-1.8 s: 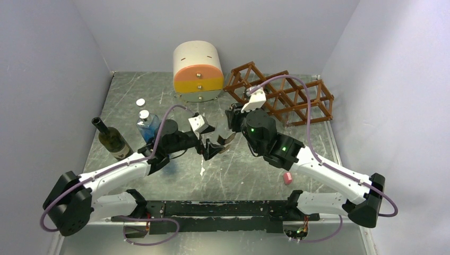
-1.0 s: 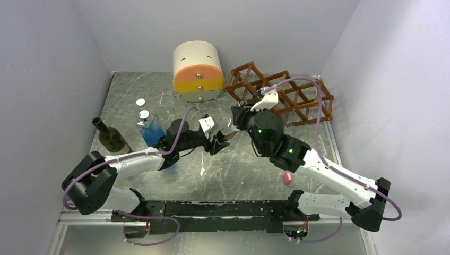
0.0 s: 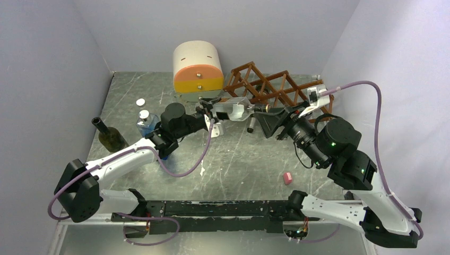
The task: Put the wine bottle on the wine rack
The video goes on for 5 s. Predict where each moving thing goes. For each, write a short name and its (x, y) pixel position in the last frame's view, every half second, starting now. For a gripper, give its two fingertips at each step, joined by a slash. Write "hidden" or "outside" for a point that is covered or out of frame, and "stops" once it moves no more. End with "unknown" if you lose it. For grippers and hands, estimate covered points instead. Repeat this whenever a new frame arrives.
clear bottle with brown label: (233, 109) (231, 112) (229, 114) (228, 115) (228, 115) (229, 114) (238, 107) (248, 110) (252, 113) (266, 119) (279, 123)
robot's left gripper: (222, 99)/(226, 115) (230, 101)/(230, 115) (233, 107)/(231, 117) (233, 109)/(231, 118) (233, 110)/(230, 122) (233, 107)/(231, 120) (230, 95)/(232, 116) (218, 92)/(228, 114) (208, 103)/(225, 116) (208, 111)/(225, 123) (212, 113)/(227, 126)
robot's right gripper: (255, 112)/(269, 108) (246, 117)/(267, 109) (237, 133)/(257, 122) (233, 136)/(253, 126) (233, 138)/(252, 128) (237, 132)/(252, 125) (244, 126)/(261, 121) (251, 128)/(268, 125) (253, 126)/(269, 125) (268, 132)/(284, 134) (273, 130)/(289, 134)

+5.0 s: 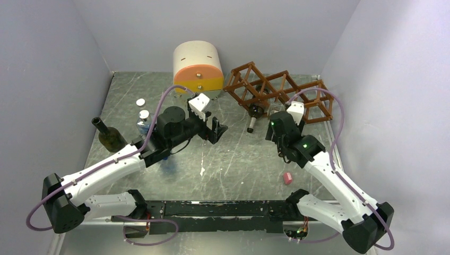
clear bottle with brown label: (279, 123) (280, 122) (279, 118) (278, 114) (279, 109) stops
robot's left gripper: (212, 113)/(227, 126) (213, 117)/(228, 130) (214, 119)/(228, 132) (211, 119)/(225, 133) (211, 120)/(225, 133) (211, 121)/(225, 134) (211, 122)/(225, 135) (206, 118)/(222, 131) (174, 97)/(198, 108) (155, 91)/(180, 103) (132, 90)/(159, 102)
robot's right gripper: (273, 130)/(289, 134) (275, 122)/(290, 126) (273, 119)/(288, 124) (273, 116)/(286, 122) (274, 109)/(287, 116) (277, 101)/(289, 107) (277, 99)/(292, 107) (286, 93)/(301, 102) (266, 98)/(279, 99) (207, 119)/(220, 111) (156, 130)/(169, 113)

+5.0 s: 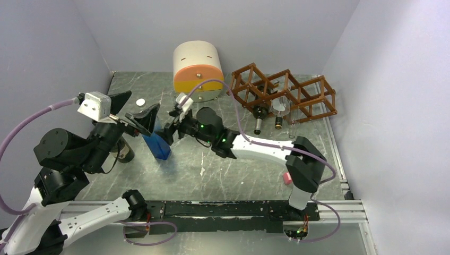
blue square bottle: (154, 137) (154, 137) (162, 138) (191, 135) (213, 127) (223, 126) (229, 122) (231, 119) (233, 117) (234, 115) (232, 119)
robot's left gripper: (132, 90)/(159, 102) (129, 93)/(156, 105) (129, 93)/(156, 105) (152, 99)/(177, 110) (181, 110)/(202, 121) (209, 125)/(222, 143) (218, 123)/(230, 140) (224, 126)/(231, 139) (223, 105)/(228, 118) (227, 98)/(229, 109) (231, 105)/(230, 114)
robot's right gripper: (155, 130)/(169, 113) (145, 135)/(154, 119) (152, 135)/(159, 123) (183, 132)/(193, 122) (212, 115)/(226, 109) (221, 116)/(236, 112) (227, 115)/(241, 111) (232, 118)/(246, 114) (259, 105)/(275, 100) (253, 111)/(272, 105) (242, 138)/(262, 127)

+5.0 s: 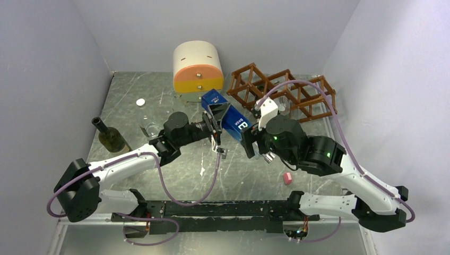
blue square bottle: (231, 119) (231, 120) (233, 118) (246, 110) (253, 107) (249, 118) (252, 121) (250, 117) (249, 114) (248, 111) (250, 99)
robot's left gripper: (231, 105)/(230, 114) (232, 106)/(230, 115) (233, 103)/(231, 114) (230, 89)/(234, 109) (213, 89)/(228, 109) (205, 111)/(223, 122) (198, 116)/(216, 125) (195, 121)/(212, 131) (193, 124)/(211, 133) stops
robot's right gripper: (242, 140)/(261, 129) (241, 148)/(258, 137) (243, 142)/(257, 134) (250, 130)/(265, 124) (255, 133)/(270, 129) (249, 141)/(264, 138) (249, 138)/(263, 137) (246, 133)/(260, 134) (243, 128)/(256, 131) (241, 120)/(253, 125) (243, 113)/(254, 118)

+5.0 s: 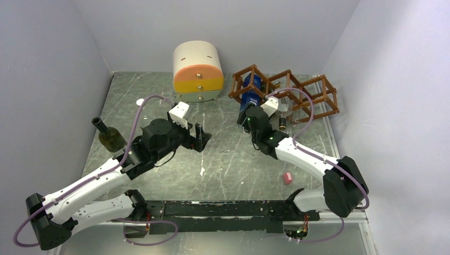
wooden wine rack: (284, 95) (284, 95) (284, 95) (284, 95) (284, 95) (284, 95) (284, 95) (284, 95) (284, 95) (281, 91) (278, 88)
slim clear bottle: (296, 114) (296, 114) (296, 114) (296, 114) (296, 114) (296, 114) (296, 114) (296, 114) (296, 114) (293, 110) (290, 107)
robot's right gripper: (242, 113)/(254, 117) (244, 104)/(255, 108) (242, 99)/(253, 103) (242, 99)/(252, 105) (240, 101)/(253, 108) (250, 97)/(266, 103) (258, 98)/(276, 103) (287, 92)/(303, 99) (282, 92)/(292, 94) (281, 87)/(288, 89) (271, 86)/(283, 90)

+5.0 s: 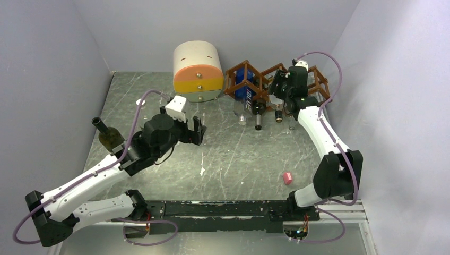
plain clear glass bottle: (181, 116) (181, 116) (181, 116) (181, 116) (186, 117) (199, 119) (209, 121) (210, 123) (210, 125) (213, 115) (217, 110)
robot's left gripper: (184, 120)/(205, 127) (161, 102)/(185, 107) (145, 103)/(169, 108) (145, 106)/(168, 111) (146, 109)/(170, 113) (162, 123)/(184, 126) (191, 127)/(209, 138) (200, 117)/(215, 131) (205, 116)/(213, 128) (214, 100)/(217, 112) (223, 104)/(222, 115)
robot's right gripper: (270, 86)/(283, 90) (244, 90)/(258, 89) (189, 115)/(203, 109) (172, 103)/(184, 98) (177, 99)/(183, 97) (197, 100)/(203, 97) (213, 102)/(219, 100) (216, 107)/(222, 105) (218, 114)/(233, 107) (227, 116)/(244, 102) (230, 133)/(245, 119)

